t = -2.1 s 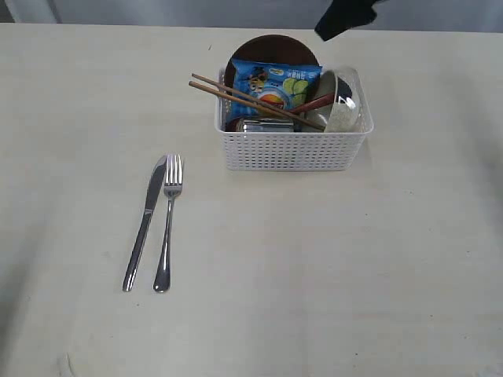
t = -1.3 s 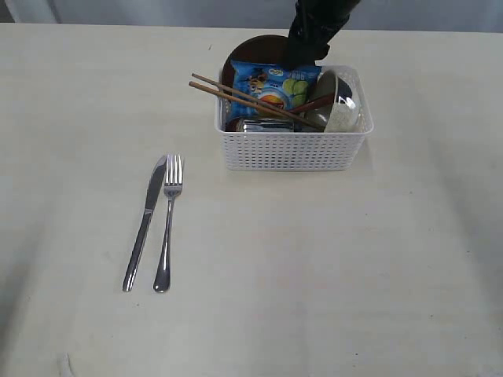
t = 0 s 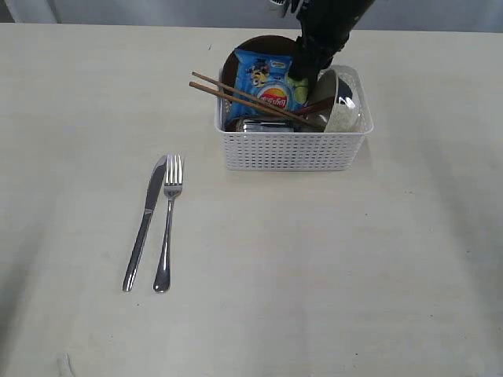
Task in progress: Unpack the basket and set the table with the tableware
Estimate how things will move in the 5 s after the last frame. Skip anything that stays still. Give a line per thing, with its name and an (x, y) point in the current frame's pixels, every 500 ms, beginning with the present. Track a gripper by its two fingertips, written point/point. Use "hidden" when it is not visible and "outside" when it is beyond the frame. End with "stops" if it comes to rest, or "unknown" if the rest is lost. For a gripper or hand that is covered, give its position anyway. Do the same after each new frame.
blue chip bag: (270, 90) (272, 75) (274, 60) (276, 46) (296, 25) (307, 152) (409, 47) (428, 101) (434, 118) (439, 116) (435, 117)
brown wooden plate: (269, 79) (270, 61) (271, 43) (273, 25) (301, 11) (310, 140) (419, 46) (439, 103) (443, 129) (448, 133) (441, 132)
wooden chopstick: (256, 106) (258, 102) (259, 97) (260, 93) (262, 89) stops
wooden chopstick: (259, 101) (259, 95) (260, 90) (260, 85) stops
steel cup: (266, 132) (265, 127) (264, 122) (263, 117) stops
pale ceramic bowl: (333, 103) (331, 106) (330, 108) (328, 111) (326, 113) hidden (326, 114) stops
dark red wooden spoon: (281, 115) (284, 113) (288, 111) (292, 109) stops
robot's right gripper: (291, 77)/(297, 59) (292, 67)/(295, 59) (295, 36)/(299, 27) (302, 15)/(307, 6) outside (345, 128)/(352, 125) (455, 54)/(463, 60) (478, 134)/(485, 142) (447, 143)/(450, 152) (466, 136)/(473, 159) (458, 136)/(467, 163)

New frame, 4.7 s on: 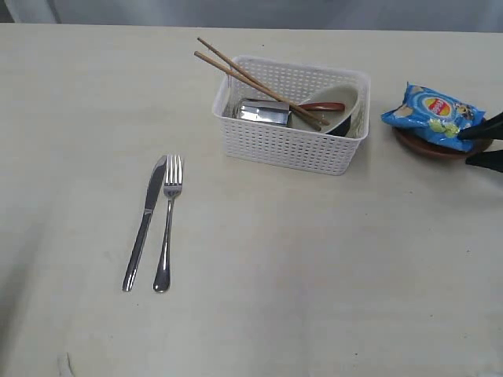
robot's right gripper: (460, 134)/(468, 160) (467, 133)/(478, 161) (482, 118)/(495, 147) (420, 57)/(421, 59) (333, 24)/(335, 24) (303, 41)/(314, 44) (264, 71)/(285, 75) (262, 77)/(295, 80) (266, 106)/(298, 109) (261, 107)/(292, 112) (259, 106)/(280, 110)

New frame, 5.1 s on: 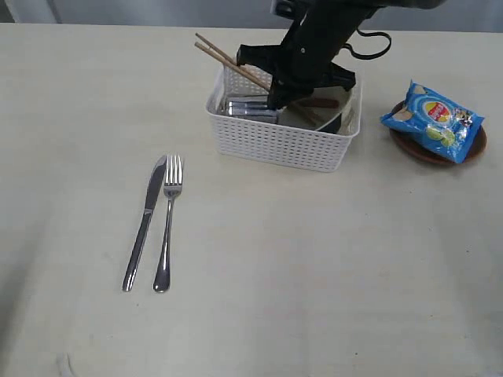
wooden chopstick: (260, 83) (257, 82) (257, 82) (257, 82) (257, 82) (255, 79) (257, 68) (274, 26) (362, 30) (463, 107) (469, 163)
wooden chopstick: (256, 80) (253, 79) (253, 79) (253, 79) (253, 79) (254, 77) (257, 66) (274, 24) (362, 29) (463, 106) (468, 161)
robot's right gripper: (267, 105)/(274, 107) (271, 107)/(271, 107) (276, 89)/(276, 89) (258, 66)/(289, 60) (240, 82)/(267, 67) (246, 86)/(256, 80) (249, 78)/(253, 76) (252, 16)/(256, 14) (345, 14)/(350, 13) (457, 109)/(463, 109) (454, 163)/(460, 163)

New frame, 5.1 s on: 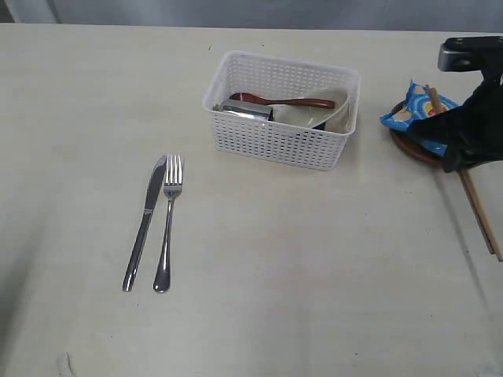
wooden chopstick: (466, 173) (427, 200) (410, 208) (405, 208) stops
wooden chopstick: (464, 170) (425, 198) (411, 207) (414, 210) (420, 211) stops
robot's right gripper: (448, 166)/(454, 166) (407, 199)/(412, 198) (397, 204)/(402, 203) (382, 203)/(416, 195) (391, 161)/(430, 154) (320, 16)/(358, 28) (256, 40)/(286, 50) (279, 39)/(312, 46) (268, 70)/(299, 76) (251, 91)/(290, 101) (247, 107)/(285, 117)

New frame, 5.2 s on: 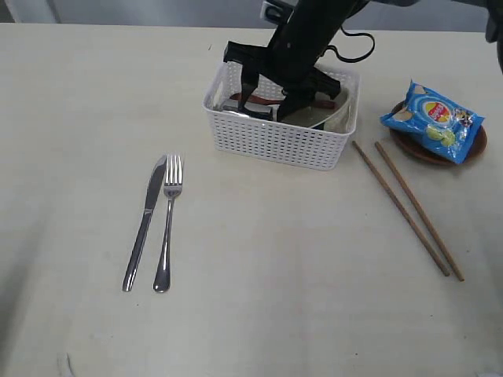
white plastic basket: (282, 111) (279, 110) (275, 109) (283, 109) (296, 108) (288, 107) (284, 106) (282, 106) (278, 106) (273, 106) (273, 106)
steel cup: (245, 118) (241, 114) (237, 111) (245, 104) (258, 94) (250, 87) (245, 84) (243, 85) (236, 81) (225, 55) (224, 44)
pale ceramic bowl: (313, 112) (309, 111) (306, 110) (316, 104) (330, 93) (322, 87) (318, 86) (315, 86) (307, 95) (298, 108) (298, 108)
dark red wooden spoon: (282, 101) (279, 100) (275, 100) (284, 89) (296, 72) (287, 68) (283, 68) (281, 71) (275, 77) (268, 84) (268, 84)
robot's right gripper: (239, 105)/(276, 117) (234, 105)/(271, 118) (226, 104)/(259, 116) (234, 101)/(245, 105) (246, 82)/(249, 82) (232, 72)/(235, 73) (229, 67)/(232, 67) (230, 86)/(233, 86) (222, 74)/(224, 73) (218, 52)/(220, 52) (176, 52)/(178, 50)

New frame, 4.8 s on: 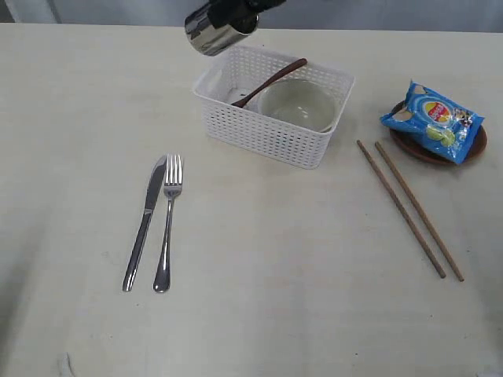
white plastic basket: (273, 106) (273, 106) (278, 102) (296, 84) stops
steel cup: (221, 26) (228, 70) (246, 108) (282, 115) (228, 99) (183, 87) (177, 94) (173, 99) (177, 101) (181, 109) (180, 115)
pale ceramic bowl: (298, 108) (298, 108) (302, 104) (319, 88) stops
dark red wooden spoon: (268, 84) (268, 84) (268, 84) hidden (288, 64) stops
robot's right gripper: (206, 22)/(209, 21) (209, 87)/(212, 85) (228, 112)/(230, 110) (277, 121)/(279, 119) (209, 93)/(211, 91) (155, 97)/(157, 95) (146, 107)/(149, 105) (151, 108)/(154, 106) (155, 112)/(158, 110) (160, 121)/(163, 119) (160, 122)/(163, 119)

